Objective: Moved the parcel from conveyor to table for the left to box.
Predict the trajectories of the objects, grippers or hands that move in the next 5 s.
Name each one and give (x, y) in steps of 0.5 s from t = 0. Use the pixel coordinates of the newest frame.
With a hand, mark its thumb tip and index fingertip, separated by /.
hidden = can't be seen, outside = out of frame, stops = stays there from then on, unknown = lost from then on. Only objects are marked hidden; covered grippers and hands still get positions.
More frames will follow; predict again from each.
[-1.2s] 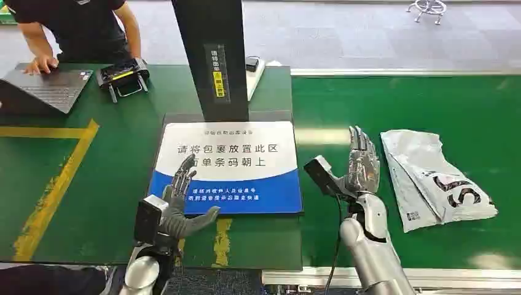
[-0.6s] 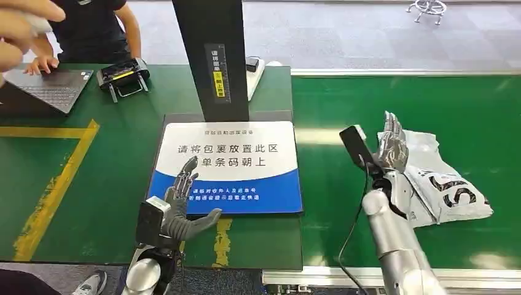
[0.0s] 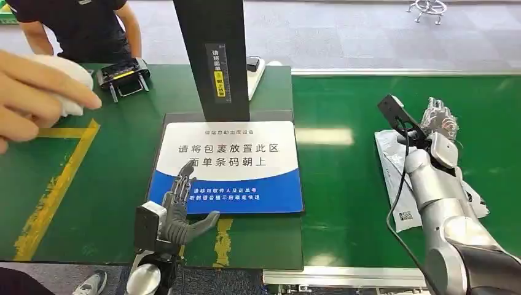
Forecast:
white plastic mailer parcel: (424, 181) (421, 181) (418, 181) (414, 180) (411, 173) (408, 167) (407, 159) (409, 149) (389, 192) (345, 225) (267, 229)
white handheld controller: (59, 84) (49, 156) (45, 177) (26, 159) hidden hidden hidden hidden hidden hidden hidden
left robot hand: (217, 213)/(193, 161) (217, 214)/(190, 163) (221, 214)/(196, 165) (225, 214)/(202, 162) (225, 214)/(201, 163) (224, 215)/(200, 165) (222, 216)/(198, 166) (217, 216)/(192, 167) (211, 215)/(184, 168) (209, 211)/(182, 162) (204, 212)/(185, 159)
right robot hand: (415, 126)/(431, 99) (423, 144)/(442, 120) (426, 168)/(445, 148) (409, 186)/(422, 168) (404, 179)/(414, 162) (399, 172)/(406, 156) (398, 164)/(401, 148) (414, 152)/(411, 135) (416, 192)/(419, 170) (381, 223)/(375, 196) (304, 240)/(296, 209)
foreground human hand: (50, 68)/(100, 103) (39, 141)/(87, 176) (32, 161)/(76, 192) (15, 147)/(54, 169) outside outside outside outside outside outside outside

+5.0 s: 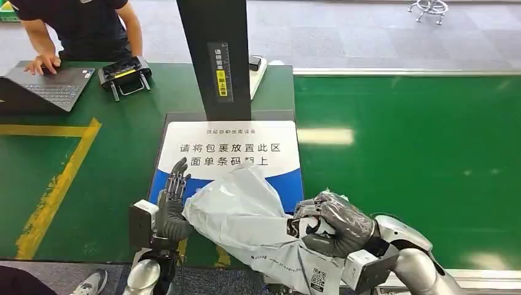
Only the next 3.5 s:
white plastic mailer parcel: (267, 229) (244, 216) (240, 202) (241, 195) (253, 183) (252, 170) (239, 163) (233, 168)
left robot hand: (204, 212)/(185, 159) (207, 212)/(187, 159) (211, 213)/(190, 158) (221, 222)/(198, 159) (238, 234)/(215, 162) (246, 231)/(225, 161) (251, 230)/(228, 159) (256, 233)/(236, 163)
right robot hand: (304, 240)/(296, 209) (256, 222)/(247, 196) (246, 191)/(232, 172) (254, 174)/(243, 157) (275, 162)/(269, 144) (267, 160)/(260, 144) (246, 161)/(236, 144) (237, 158)/(229, 138)

